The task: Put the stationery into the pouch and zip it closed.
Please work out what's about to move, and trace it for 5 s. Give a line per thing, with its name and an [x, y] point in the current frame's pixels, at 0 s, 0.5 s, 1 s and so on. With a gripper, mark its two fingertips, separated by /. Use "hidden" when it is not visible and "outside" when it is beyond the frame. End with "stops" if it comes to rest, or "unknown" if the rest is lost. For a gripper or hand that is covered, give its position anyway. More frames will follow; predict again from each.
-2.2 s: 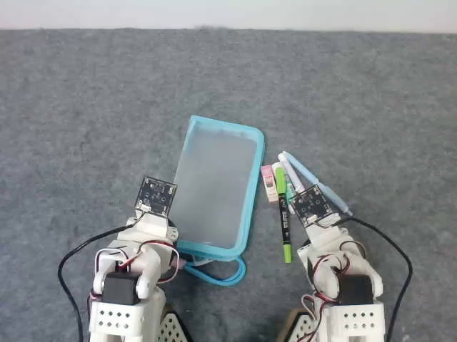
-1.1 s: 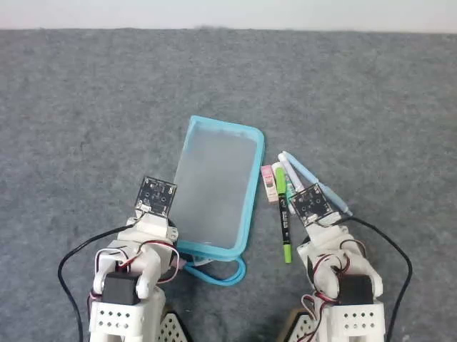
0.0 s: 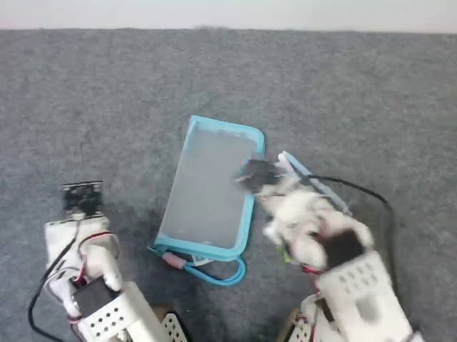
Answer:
blue mesh zip pouch: [213, 187] [213, 181] [214, 171] [212, 164] [213, 163] [212, 158] [211, 148] [207, 138] [203, 128] [199, 118] [199, 118]
left gripper: [94, 232]/[101, 231] [67, 218]/[74, 217] [37, 191]/[44, 190] [39, 190]/[46, 189] [39, 190]/[46, 189] [39, 190]/[46, 189] [39, 190]/[46, 189] [40, 190]/[48, 190] [42, 191]/[49, 191] [43, 192]/[50, 192] [46, 195]/[53, 195]
right gripper: [274, 215]/[280, 211] [230, 237]/[234, 232] [227, 232]/[231, 226] [233, 203]/[238, 198] [228, 213]/[233, 208] [231, 201]/[237, 196] [239, 167]/[245, 162] [239, 161]/[245, 157] [239, 155]/[246, 151] [239, 149]/[246, 145] [223, 185]/[237, 175]

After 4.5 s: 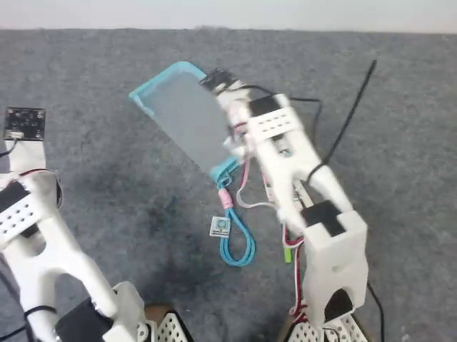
blue mesh zip pouch: [199, 118] [199, 118] [199, 118] [199, 118] [204, 124] [208, 135] [208, 137] [199, 130] [219, 131] [233, 136] [222, 135]
left gripper: [43, 192]/[50, 192] [46, 195]/[53, 195] [47, 196]/[54, 196] [56, 192]/[63, 192] [94, 182]/[102, 183] [151, 166]/[175, 173] [185, 168]/[217, 184] [177, 159]/[209, 171] [163, 158]/[194, 165] [178, 163]/[196, 168] [170, 160]/[182, 164]
right gripper: [239, 149]/[246, 145] [223, 185]/[237, 175] [219, 201]/[232, 191] [223, 202]/[231, 196] [229, 187]/[236, 182] [234, 184]/[240, 179] [234, 188]/[240, 183] [235, 188]/[241, 183] [239, 186]/[245, 181] [219, 208]/[225, 203] [230, 202]/[236, 196]

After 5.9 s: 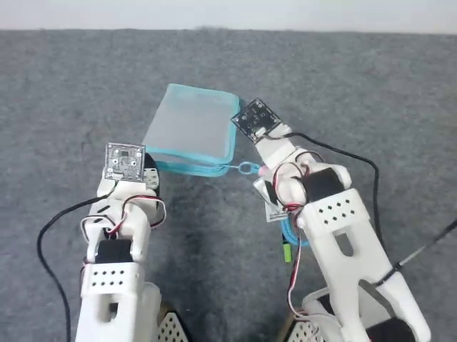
blue mesh zip pouch: [193, 130] [188, 131] [186, 131] [186, 131] [189, 130] [189, 130] [193, 128] [204, 126] [201, 125] [198, 127] [199, 130]
light blue pen: hidden hidden [317, 184] [316, 184] [326, 168] [257, 190] [232, 202] [228, 170] [214, 146] [210, 147] [202, 146]
left gripper: [141, 152]/[146, 154] [137, 152]/[142, 154] [135, 152]/[140, 154] [135, 152]/[140, 154] [139, 152]/[144, 153] [139, 152]/[144, 153] [146, 152]/[151, 153] [164, 157]/[169, 159] [176, 161]/[181, 164] [172, 160]/[177, 162] [168, 159]/[173, 161]
right gripper: [264, 175]/[271, 170] [294, 185]/[307, 176] [314, 191]/[328, 182] [319, 192]/[326, 187] [331, 182]/[338, 178] [273, 207]/[279, 201] [245, 214]/[251, 208] [233, 179]/[239, 173] [216, 153]/[223, 148] [235, 161]/[249, 151] [283, 183]/[297, 174]

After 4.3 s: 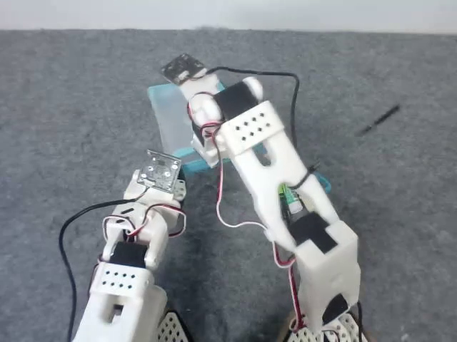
blue mesh zip pouch: [197, 126] [200, 128] [196, 132] [191, 131] [187, 131] [188, 131] [189, 130] [191, 130] [197, 129] [197, 127] [201, 130]
light blue pen: [211, 146] [208, 148] [191, 143] [199, 138] [208, 133] [210, 131] [210, 130] [211, 129] [220, 126] [221, 121] [224, 125]
lavender and cream pen: [303, 193] [303, 193] [303, 193] [302, 191] [302, 189] [246, 188] [234, 189] [229, 193] [236, 173] hidden [206, 120]
left gripper: [172, 160]/[177, 162] [172, 160]/[177, 162] [161, 157]/[166, 159] [153, 158]/[158, 160] [145, 159]/[150, 161] [148, 160]/[153, 162] [149, 160]/[154, 162] [151, 159]/[156, 161] [166, 159]/[171, 162] [181, 162]/[186, 165] [168, 162]/[173, 164]
right gripper: [210, 155]/[224, 144] [271, 171]/[286, 162] [301, 201]/[315, 192] [304, 202]/[315, 195] [307, 202]/[314, 198] [263, 207]/[269, 202] [257, 212]/[263, 206] [254, 216]/[259, 211] [250, 189]/[256, 184] [231, 151]/[241, 145] [250, 161]/[264, 152]

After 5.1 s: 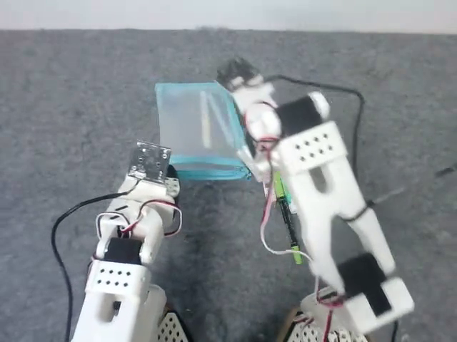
blue mesh zip pouch: [201, 131] [198, 131] [198, 131] [198, 131] [198, 131] [196, 131] [193, 129] [190, 128] [186, 128] stops
light blue pen: [224, 125] [220, 124] [220, 124] [220, 124] [220, 124] [220, 124] hidden hidden hidden hidden [205, 119]
lavender and cream pen: [206, 120] [203, 120] [203, 120] [203, 120] [203, 120] [203, 120] hidden hidden hidden hidden [192, 116]
green and white glue stick: [287, 188] [287, 188] [287, 188] [281, 190] [275, 192] [260, 187] [233, 169] [206, 152] [193, 148] hidden [179, 105]
left gripper: [165, 162]/[170, 164] [160, 161]/[165, 163] [160, 161]/[165, 163] [160, 161]/[165, 163] [160, 161]/[165, 163] [161, 161]/[166, 163] [165, 160]/[170, 162] [169, 160]/[174, 162] [167, 159]/[172, 161] [161, 159]/[166, 161] [154, 159]/[159, 161]
right gripper: [254, 162]/[268, 154] [283, 211]/[298, 202] [286, 204]/[300, 197] [284, 209]/[296, 202] [282, 213]/[292, 207] [269, 208]/[278, 201] [241, 188]/[250, 181] [214, 167]/[222, 161] [203, 166]/[214, 156] [222, 160]/[237, 150] [260, 164]/[274, 155]

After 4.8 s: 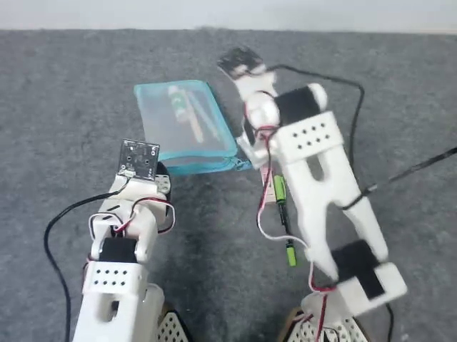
blue mesh zip pouch: [184, 128] [184, 128] [184, 128] [184, 128] [184, 128] [184, 128] [186, 127] [190, 127] stops
light blue pen: [205, 119] [205, 119] [205, 119] [205, 119] [205, 119] [205, 119] [207, 119] [213, 119] [218, 119] hidden hidden
lavender and cream pen: [192, 116] [192, 116] [192, 116] [192, 116] [192, 116] [192, 116] [194, 116] [199, 116] [204, 116] hidden hidden
green and white glue stick: [179, 105] [179, 105] [179, 105] [179, 105] [179, 105] [179, 105] [179, 104] [184, 105] [190, 105] hidden hidden
green and black marker: [285, 221] [288, 217] [292, 213] [297, 204] [304, 193] [311, 182] [277, 188] [240, 197] [229, 168] [211, 151] [204, 145]
pink eraser: [269, 183] [265, 185] [260, 187] [259, 187] [260, 187] [260, 187] [261, 187] hidden hidden hidden hidden
left gripper: [154, 159]/[159, 161] [154, 159]/[159, 161] [153, 159]/[158, 161] [153, 159]/[158, 161] [153, 159]/[158, 161] [153, 159]/[158, 161] [156, 159]/[161, 161] [165, 160]/[170, 162] [176, 160]/[181, 163] [187, 162]/[192, 165] [179, 161]/[184, 164]
right gripper: [253, 152]/[268, 143] [269, 181]/[283, 173] [284, 211]/[298, 204] [294, 215]/[307, 209] [302, 203]/[312, 199] [309, 191]/[317, 188] [284, 204]/[291, 199] [251, 211]/[257, 206] [234, 178]/[240, 172] [210, 155]/[216, 149] [218, 166]/[232, 156]

